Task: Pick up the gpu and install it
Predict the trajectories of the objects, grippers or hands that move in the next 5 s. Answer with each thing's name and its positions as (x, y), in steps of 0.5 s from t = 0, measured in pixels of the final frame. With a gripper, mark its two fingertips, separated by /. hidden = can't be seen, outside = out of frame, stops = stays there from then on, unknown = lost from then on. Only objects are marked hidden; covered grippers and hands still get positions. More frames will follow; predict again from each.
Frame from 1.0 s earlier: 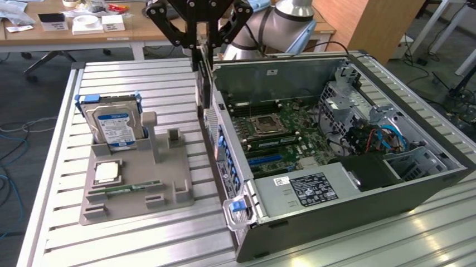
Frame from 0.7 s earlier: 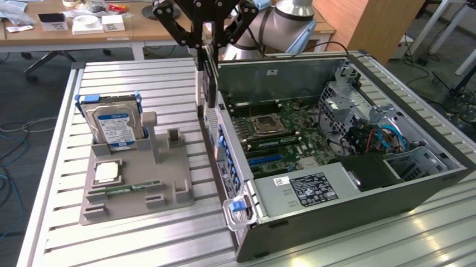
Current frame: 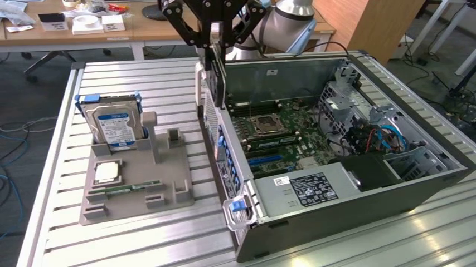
black graphics card: (218, 76) (222, 75) (226, 75) (230, 75) (234, 75) (237, 75) (240, 74) (242, 74) (243, 74) stops
gripper: (219, 67)/(208, 68) (222, 67)/(211, 67) (225, 66)/(215, 67) (230, 66)/(219, 67) (234, 66)/(223, 66) (237, 66)/(226, 66) (240, 65)/(229, 66) (242, 65)/(232, 66) (244, 65)/(234, 66) stops

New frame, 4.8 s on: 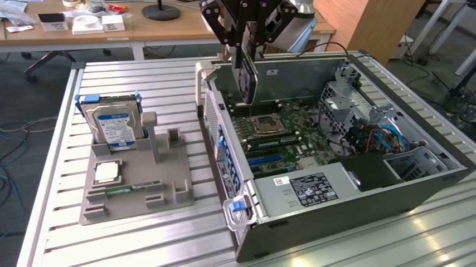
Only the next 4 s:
gripper: (247, 65)/(237, 65) (248, 65)/(238, 65) (250, 65)/(239, 65) (251, 65)/(241, 65) (253, 65)/(243, 65) stops

